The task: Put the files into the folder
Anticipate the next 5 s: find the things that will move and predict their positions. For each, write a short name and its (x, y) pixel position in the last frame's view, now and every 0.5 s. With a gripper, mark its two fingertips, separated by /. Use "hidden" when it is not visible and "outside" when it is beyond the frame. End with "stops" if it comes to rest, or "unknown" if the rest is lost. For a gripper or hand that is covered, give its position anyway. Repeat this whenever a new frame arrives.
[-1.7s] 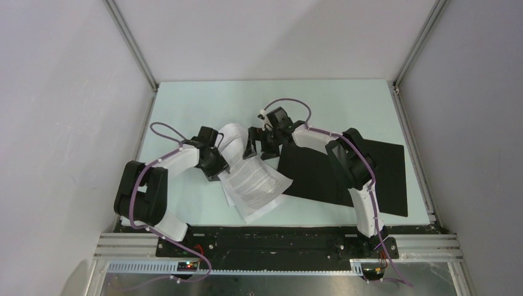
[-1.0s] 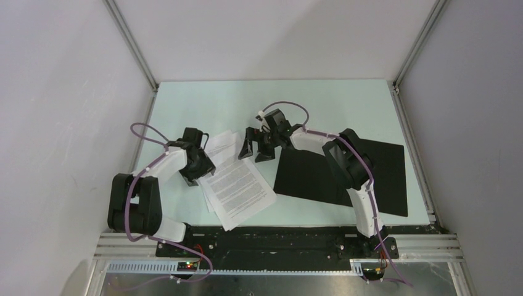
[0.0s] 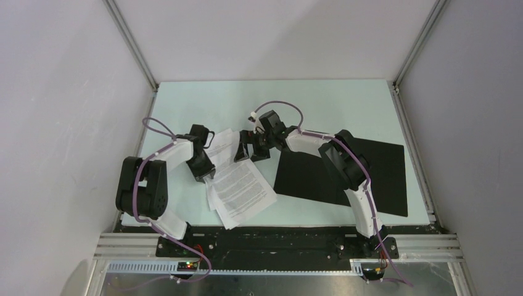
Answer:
stack of printed white papers: (234, 177) (237, 174) (240, 170) (242, 168) (243, 167) (243, 167) (254, 168) (267, 171) (267, 172) (267, 172) (270, 165)
robot's left gripper: (206, 181)/(212, 178) (211, 175)/(211, 175) (217, 161)/(217, 161) (219, 160)/(219, 160) (220, 161)/(220, 161) (221, 161)/(221, 161) (212, 164)/(227, 155) (227, 163)/(237, 159) (250, 159)/(250, 159) (250, 166)/(250, 166) (236, 163)/(244, 159)
robot's right gripper: (235, 161)/(250, 161) (239, 158)/(253, 160) (249, 151)/(261, 157) (253, 149)/(261, 157) (249, 146)/(256, 153) (249, 151)/(255, 154) (260, 155)/(260, 155) (279, 164)/(279, 164) (281, 164)/(281, 164) (282, 161)/(282, 161) (281, 157)/(281, 157)

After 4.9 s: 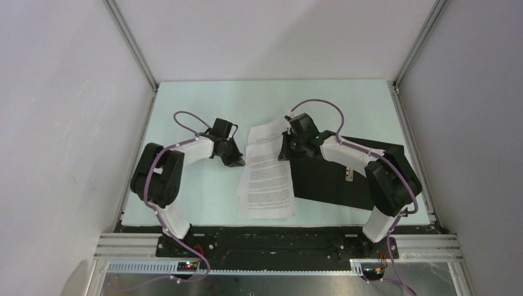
stack of printed white papers: (267, 169) (283, 146) (289, 135) (289, 137) (290, 133) (291, 130) (290, 128) (288, 126) (288, 129) (290, 138) (292, 147)
robot's left gripper: (242, 164)/(244, 163) (237, 137)/(252, 131) (249, 115)/(255, 120) (258, 117)/(258, 131) (265, 122)/(262, 136) (266, 119)/(264, 127) (265, 115)/(267, 118) (271, 118)/(272, 119) (273, 118)/(275, 119) (270, 131)/(277, 134) (270, 140)/(278, 144)
robot's right gripper: (280, 158)/(280, 158) (287, 140)/(287, 140) (297, 128)/(297, 128) (299, 131)/(299, 131) (308, 119)/(308, 119) (307, 121)/(307, 121) (301, 127)/(301, 127) (298, 125)/(298, 125) (297, 129)/(302, 127) (300, 135)/(306, 133) (303, 147)/(310, 145)

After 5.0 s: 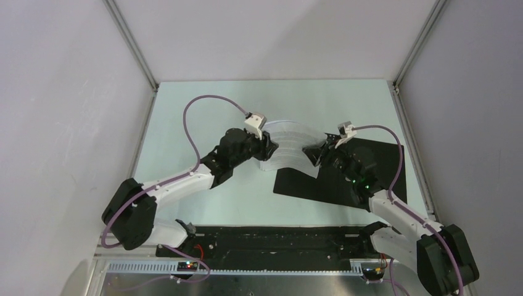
stack of printed white papers: (292, 147) (293, 149) (294, 150) (294, 147) (297, 125) (287, 139) (289, 145) (305, 142) (379, 122) (409, 131) (417, 135)
robot's left gripper: (270, 140)/(278, 144) (276, 140)/(282, 143) (269, 147)/(278, 150) (275, 148)/(275, 148) (275, 134)/(275, 134) (260, 148)/(260, 148) (262, 151)/(262, 151) (261, 142)/(268, 152) (281, 128)/(299, 129) (333, 151)/(348, 153) (341, 163)/(353, 167)
robot's right gripper: (303, 148)/(310, 145) (303, 149)/(309, 147) (306, 147)/(308, 146) (304, 149)/(308, 148) (305, 140)/(316, 130) (311, 149)/(311, 131) (307, 155)/(307, 145) (310, 140)/(310, 140) (378, 120)/(378, 120) (409, 130)/(409, 130) (418, 138)/(418, 138)

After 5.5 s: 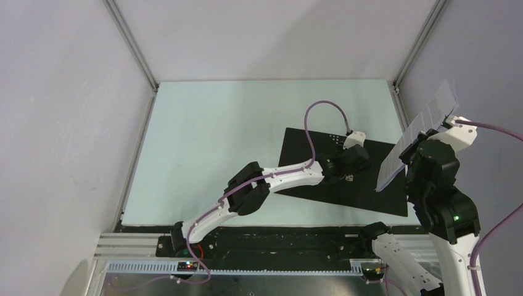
stack of printed white papers: (418, 137) (418, 137) (385, 140) (352, 144) (320, 148) (314, 153) (317, 155) (317, 159) (314, 172) (312, 180) (306, 178)
black folder with metal clip: (342, 170) (342, 170) (315, 173) (288, 176) (263, 179) stops
robot's left gripper: (347, 161)/(357, 164) (346, 165)/(353, 167) (348, 165)/(349, 165) (298, 162)/(300, 162) (267, 170)/(268, 170) (263, 171)/(276, 175) (267, 175)/(272, 177) (273, 189)/(273, 189) (273, 167)/(273, 167) (269, 163)/(269, 163) (253, 174)/(253, 174)
robot's right gripper: (417, 139)/(417, 139) (417, 140)/(417, 140) (418, 140)/(418, 140) (384, 135)/(384, 135) (325, 141)/(325, 141) (318, 146)/(318, 146) (325, 148)/(325, 148) (320, 147)/(320, 147) (326, 161)/(326, 161) (331, 175)/(331, 175) (324, 171)/(324, 171)

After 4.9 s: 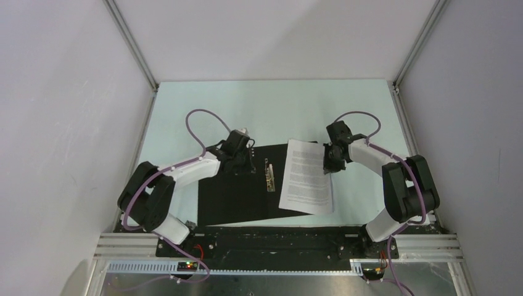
stack of printed white papers: (307, 177) (300, 178) (303, 166) (305, 159) (300, 166) (295, 173) (294, 178) stops
robot's right gripper: (325, 172)/(325, 172) (318, 169)/(318, 169) (324, 160)/(324, 160) (321, 155)/(321, 155) (321, 165)/(321, 165) (313, 170)/(313, 170) (307, 168)/(307, 168) (311, 168)/(311, 168) (308, 170)/(308, 170) stops

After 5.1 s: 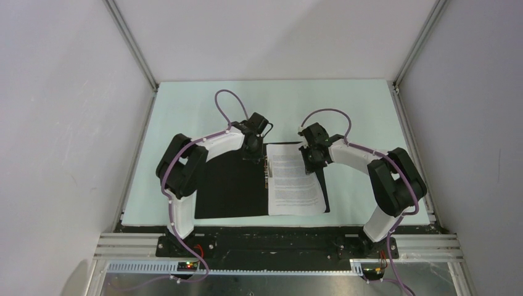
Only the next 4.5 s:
robot's left gripper: (256, 162)/(256, 162) (256, 162)/(256, 162) (256, 162)/(256, 162) (256, 161)/(256, 161) (238, 172)/(238, 172) (231, 180)/(231, 180) stops
robot's right gripper: (307, 172)/(308, 172) (306, 171)/(314, 169) (310, 171)/(325, 169) (307, 167)/(322, 167) (273, 165)/(280, 165) (269, 170)/(274, 169) (270, 170)/(271, 169) (270, 171)/(271, 171) (271, 178)/(271, 178) (272, 181)/(273, 181)

